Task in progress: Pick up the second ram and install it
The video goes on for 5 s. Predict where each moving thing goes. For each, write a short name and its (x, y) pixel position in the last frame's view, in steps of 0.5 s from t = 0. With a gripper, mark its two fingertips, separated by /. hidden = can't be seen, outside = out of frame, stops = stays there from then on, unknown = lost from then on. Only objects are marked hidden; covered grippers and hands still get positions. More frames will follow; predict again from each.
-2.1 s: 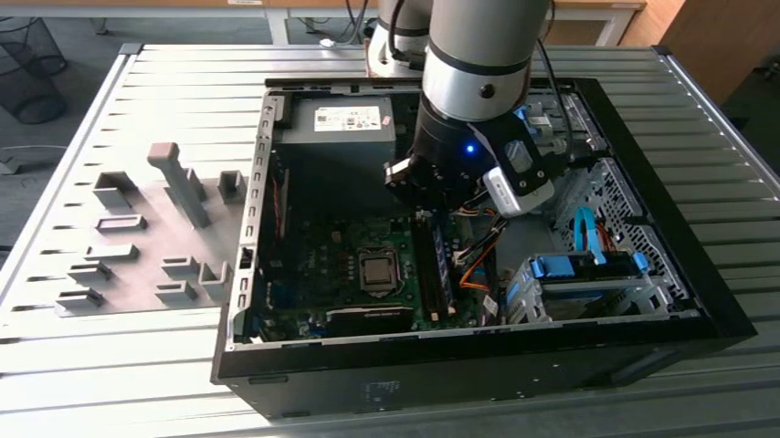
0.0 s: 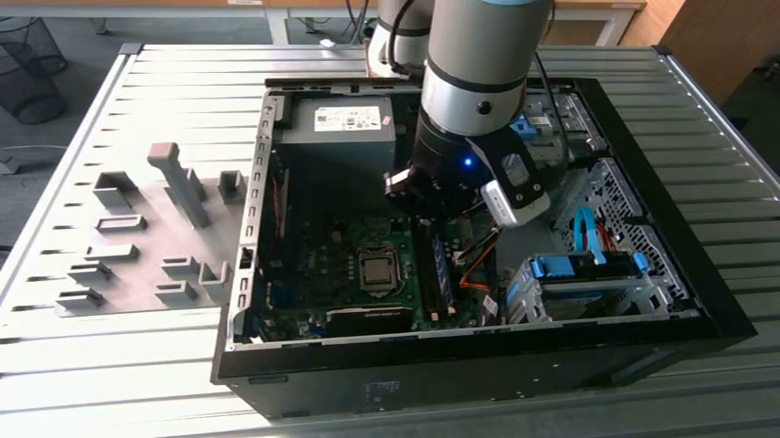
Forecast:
gripper: (436, 239)/(432, 239) (434, 244)/(431, 244) (433, 248)/(430, 248) (433, 248)/(430, 248) (433, 252)/(429, 252) stops

